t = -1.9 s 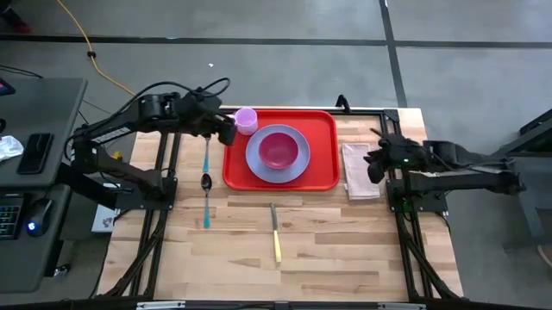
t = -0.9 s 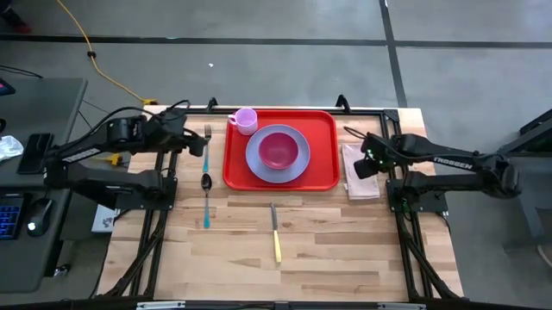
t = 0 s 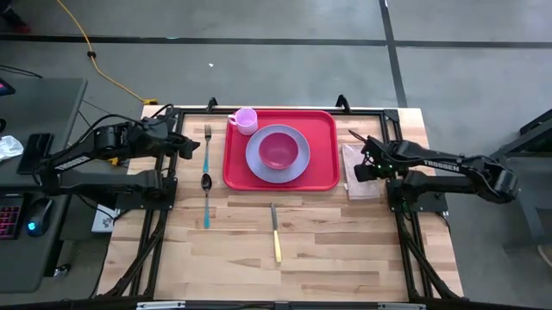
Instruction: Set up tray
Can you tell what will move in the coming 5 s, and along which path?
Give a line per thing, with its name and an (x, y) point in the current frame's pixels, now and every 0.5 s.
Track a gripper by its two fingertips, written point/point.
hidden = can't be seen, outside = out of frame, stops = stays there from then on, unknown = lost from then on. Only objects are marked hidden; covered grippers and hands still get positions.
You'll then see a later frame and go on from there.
robot's right gripper: (368, 177)/(373, 177) (368, 176)/(373, 176) (358, 167)/(363, 166) (348, 164)/(352, 163) (346, 170)/(349, 169) (349, 175)/(353, 173) (356, 172)/(360, 170) (349, 161)/(353, 159) (351, 170)/(354, 167) stops

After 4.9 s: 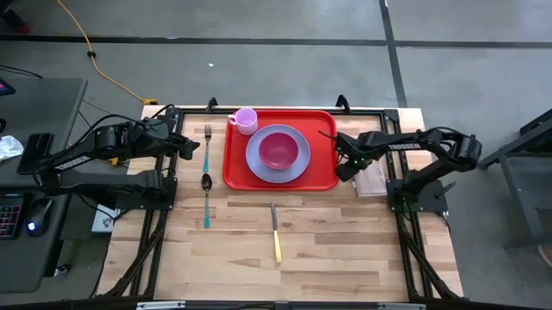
white folded napkin: (368, 169) (367, 168) (362, 167) (356, 163) (352, 160) (349, 157) (345, 154) (339, 155) (332, 155) (325, 156) (323, 157)
robot's right gripper: (352, 171)/(356, 169) (355, 170)/(355, 170) (350, 166)/(350, 166) (348, 161)/(348, 161) (340, 155)/(340, 155) (345, 152)/(345, 152) (343, 145)/(343, 145) (332, 148)/(332, 148) (321, 149)/(321, 149) (313, 151)/(313, 151) (314, 152)/(314, 152)

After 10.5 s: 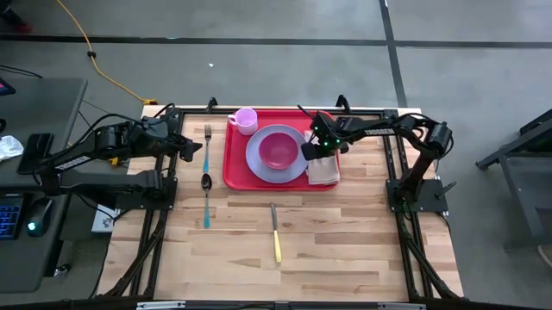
robot's right gripper: (312, 157)/(315, 157) (312, 158)/(315, 157) (310, 158)/(313, 158) (311, 155)/(314, 154) (313, 147)/(316, 146) (319, 150)/(323, 149) (316, 154)/(319, 153) (314, 156)/(317, 155) (315, 151)/(318, 151) (314, 144)/(317, 143) (304, 171)/(306, 168)

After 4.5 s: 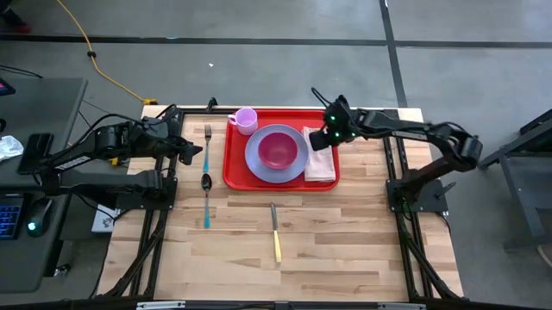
teal-handled fork: (207, 149) (207, 149) (207, 149) (207, 149) (207, 149) (207, 149) (207, 149) (208, 149) (208, 149) (209, 144) (212, 132)
robot's left gripper: (193, 143)/(202, 148) (192, 146)/(201, 151) (195, 152)/(205, 157) (196, 140)/(209, 146) (193, 136)/(207, 137) (198, 140)/(211, 141) (201, 148)/(213, 149) (203, 147)/(213, 147) (208, 145)/(209, 146) (204, 146)/(204, 146) (206, 132)/(206, 132)
robot's right gripper: (314, 144)/(317, 143) (304, 171)/(306, 168) (297, 182)/(298, 178) (296, 181)/(297, 177) (296, 180)/(297, 176) (296, 181)/(297, 177) (296, 177)/(297, 173) stops

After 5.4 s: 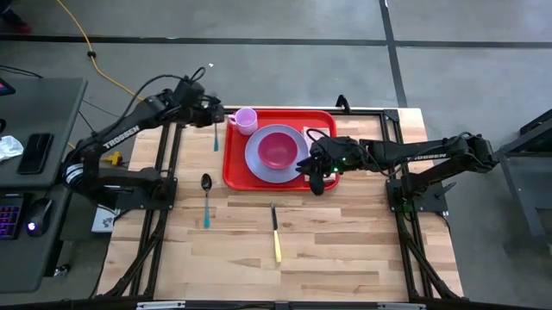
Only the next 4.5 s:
teal-handled fork: (215, 122) (243, 118) (267, 127) (271, 131) (272, 131) (270, 130) (268, 130) (270, 130) (274, 130) (275, 130)
robot's left gripper: (216, 119)/(216, 119) (244, 115)/(244, 115) (267, 124)/(267, 124) (271, 128)/(271, 128) (273, 127)/(273, 127) (271, 126)/(271, 126) (268, 126)/(268, 126) (268, 125)/(268, 125) (275, 127)/(275, 127) (275, 128)/(275, 128)
robot's right gripper: (295, 169)/(296, 165) (290, 159)/(292, 155) (288, 150)/(289, 147) (282, 139)/(283, 135) (279, 145)/(279, 137) (277, 140)/(279, 133) (279, 129)/(284, 122) (282, 115)/(288, 109) (281, 120)/(287, 115) (276, 123)/(282, 118)

